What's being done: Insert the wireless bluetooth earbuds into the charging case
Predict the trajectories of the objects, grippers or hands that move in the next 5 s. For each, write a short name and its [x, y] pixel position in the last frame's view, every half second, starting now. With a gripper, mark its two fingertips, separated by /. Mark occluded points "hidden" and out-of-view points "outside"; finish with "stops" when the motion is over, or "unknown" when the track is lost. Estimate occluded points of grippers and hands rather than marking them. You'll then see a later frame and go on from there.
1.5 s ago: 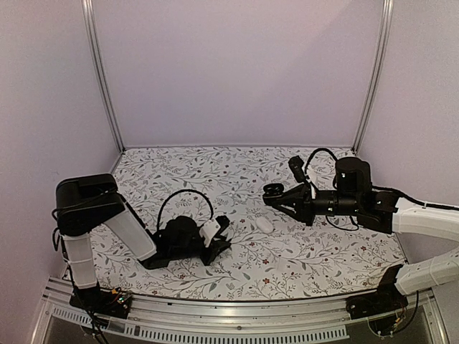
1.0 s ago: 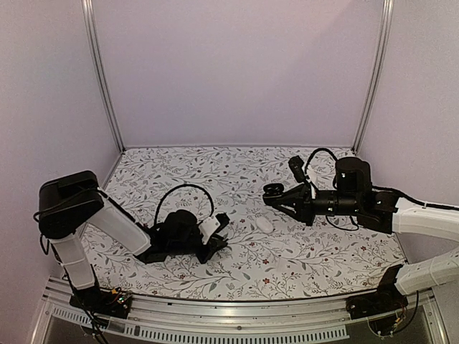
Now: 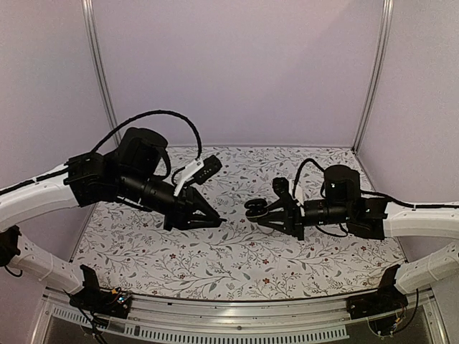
black charging case: [256, 209] [253, 215] [250, 221] [251, 222] stops
black earbud: [222, 220] [231, 223] [239, 225] hidden hidden hidden hidden hidden hidden hidden hidden
robot's left gripper: [219, 220]/[220, 224] [231, 221]/[232, 226] [238, 221]/[239, 226] [242, 225]/[244, 230] [247, 224]/[248, 229] [250, 225]/[251, 230] [252, 224]/[254, 229] stops
robot's right gripper: [258, 221]/[259, 214] [253, 228]/[254, 220] [252, 233]/[253, 225] [252, 233]/[254, 224] [252, 233]/[253, 225] stops

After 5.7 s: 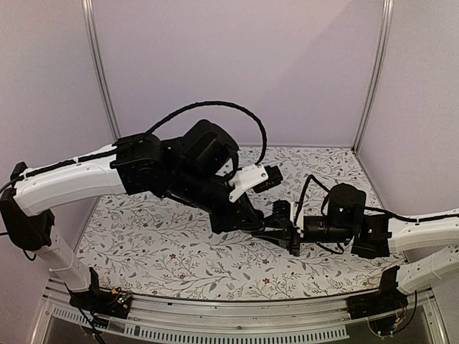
black charging case: [253, 221] [251, 227] [255, 224] [282, 187] [306, 187] [297, 199] [296, 202] [296, 202] [296, 202] hidden [296, 202]
robot's left gripper: [255, 216]/[258, 225] [251, 195]/[259, 219] [236, 183]/[252, 222] [219, 172]/[241, 203] [212, 165]/[239, 184] [207, 170]/[233, 189] [202, 169]/[228, 187] [188, 166]/[215, 179] [184, 168]/[211, 181] [184, 170]/[210, 182] [183, 174]/[210, 186]
robot's right gripper: [252, 234]/[253, 225] [252, 235]/[252, 226] [255, 231]/[255, 222] [281, 191]/[283, 188] [304, 192]/[307, 192] [296, 202]/[299, 202] [296, 203]/[303, 205] [303, 190]/[318, 192] [292, 180]/[310, 175] [260, 219]/[276, 209] [256, 227]/[268, 217]

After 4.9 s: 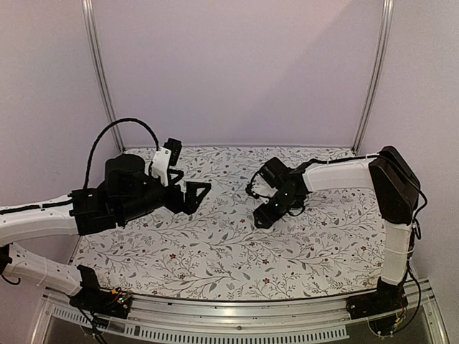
white charging case: [264, 225] [257, 192] [250, 158] [256, 153] [253, 153] [250, 156] [248, 159] [241, 165] [236, 174] [242, 187] [243, 186]
robot's left gripper: [183, 174]/[210, 186] [180, 178]/[206, 188] [173, 171]/[195, 185] [218, 154]/[241, 171] [238, 157]/[258, 175] [242, 157]/[257, 168] [245, 161]/[252, 166] [238, 166]/[245, 172] [227, 176]/[232, 184] [231, 185]/[234, 190] [233, 183]/[235, 188]
robot's right gripper: [256, 226]/[269, 216] [259, 228]/[267, 221] [245, 160]/[251, 155] [251, 151]/[255, 149] [249, 151]/[253, 150] [244, 155]/[248, 153] [246, 157]/[252, 154] [250, 162]/[261, 157] [272, 163]/[279, 160] [273, 179]/[275, 176] [271, 184]/[272, 182]

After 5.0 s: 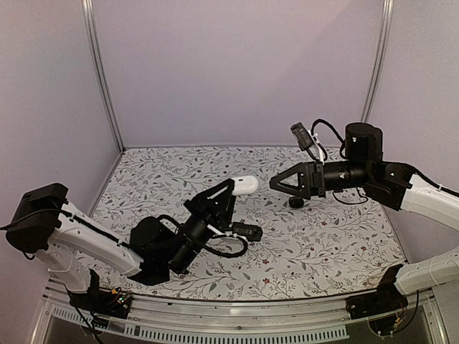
white charging case: [243, 186] [229, 164] [235, 184] [236, 193] [239, 199] [242, 203] [242, 205] [244, 205] [246, 209] [255, 204] [274, 190]
robot's left gripper: [233, 182]/[235, 188] [221, 156]/[228, 167] [233, 186]/[235, 197] [227, 200]/[228, 209] [233, 204]/[234, 213] [238, 209]/[238, 218] [238, 204]/[238, 221] [232, 185]/[237, 212] [227, 177]/[235, 201] [216, 163]/[227, 184] [219, 167]/[231, 175]
robot's right gripper: [271, 184]/[272, 181] [284, 168]/[284, 154] [283, 168]/[282, 153] [278, 199]/[277, 182] [255, 216]/[250, 197] [245, 217]/[242, 205] [244, 214]/[242, 205] [243, 211]/[242, 203] [245, 220]/[244, 211] [255, 217]/[255, 209] [290, 178]/[292, 175]

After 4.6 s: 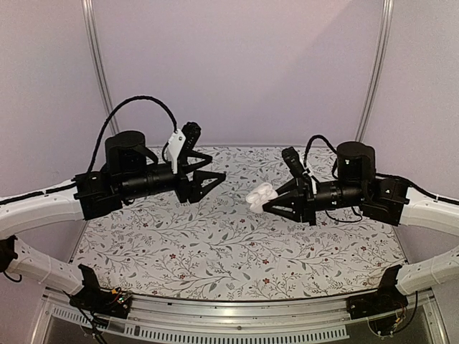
white charging case: [262, 198] [278, 187] [293, 178] [293, 181] [290, 183] [290, 183] [290, 183] [292, 182] stops
robot's left gripper: [212, 160]/[225, 177] [220, 170]/[232, 176] [225, 181]/[234, 185] [230, 184]/[237, 187] [228, 190]/[234, 193] [227, 204]/[229, 206] [222, 214]/[227, 220] [229, 199]/[232, 207] [228, 204]/[228, 211] [232, 202]/[232, 208] [231, 203]/[231, 208]
robot's right gripper: [264, 207]/[264, 200] [292, 180]/[294, 177] [293, 186]/[295, 182] [294, 188]/[295, 184] [291, 191]/[292, 187] [291, 190]/[291, 186] [291, 190]/[291, 186] [293, 190]/[294, 186] stops

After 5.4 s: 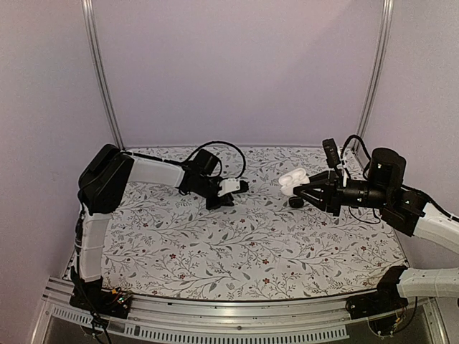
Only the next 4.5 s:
white charging case: [294, 182] [294, 183] [293, 185] [293, 189] [294, 190] [296, 189] [298, 188] [302, 189] [303, 186] [300, 186]
white earbud: [234, 206] [231, 191] [234, 169] [261, 188] [281, 197] [289, 191] stops
robot's left gripper: [231, 201]/[231, 205] [230, 199]/[230, 200] [231, 169]/[231, 169] [262, 199]/[262, 199] [278, 197]/[278, 198] [285, 193]/[286, 194] [288, 192]/[289, 192] [291, 194]/[291, 194] [291, 191]/[294, 200] [278, 182]/[280, 189]
robot's right gripper: [295, 189]/[296, 185] [294, 190]/[295, 186] [293, 193]/[294, 188] [296, 196]/[294, 189] [297, 202]/[295, 194] [297, 199]/[295, 192] [299, 198]/[297, 190] [302, 198]/[301, 190] [303, 196]/[302, 188] [302, 194]/[301, 187]

